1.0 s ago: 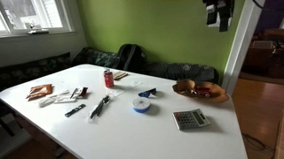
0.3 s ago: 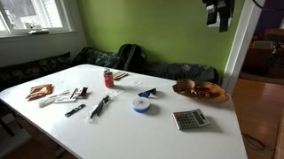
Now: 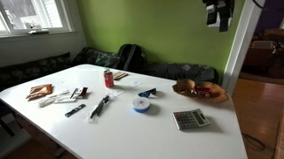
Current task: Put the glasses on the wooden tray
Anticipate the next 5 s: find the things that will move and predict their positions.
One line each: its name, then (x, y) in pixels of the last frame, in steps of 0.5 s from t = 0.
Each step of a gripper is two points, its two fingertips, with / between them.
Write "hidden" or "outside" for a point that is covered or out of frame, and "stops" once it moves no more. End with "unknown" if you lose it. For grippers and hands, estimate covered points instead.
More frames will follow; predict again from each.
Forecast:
blue sunglasses: (148, 93) (148, 93) (148, 93) (148, 93) (148, 93) (148, 93) (148, 93) (148, 93) (148, 93) (148, 93) (149, 86)
gripper: (222, 32)/(211, 25) (213, 36)/(204, 33) (186, 57)/(184, 60) (170, 69)/(169, 74) (155, 67)/(155, 73) (153, 74)/(156, 80) (155, 79)/(158, 84) (155, 85)/(159, 91) (150, 90)/(153, 94) (147, 92)/(151, 96) (148, 93)/(149, 94)

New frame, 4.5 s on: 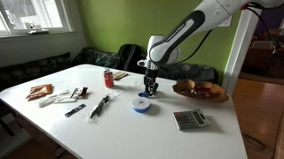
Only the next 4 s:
blue sunglasses: (148, 93) (149, 86) (149, 78) (167, 72) (190, 73) (200, 75) (204, 77) (206, 81) (208, 84)
gripper: (147, 92)/(151, 96) (148, 93)/(149, 94) (148, 83)/(148, 83) (165, 72)/(166, 73) (191, 76)/(191, 76) (196, 74)/(195, 75) (204, 77)/(204, 78) (206, 82)/(206, 83) (204, 85)/(204, 86)

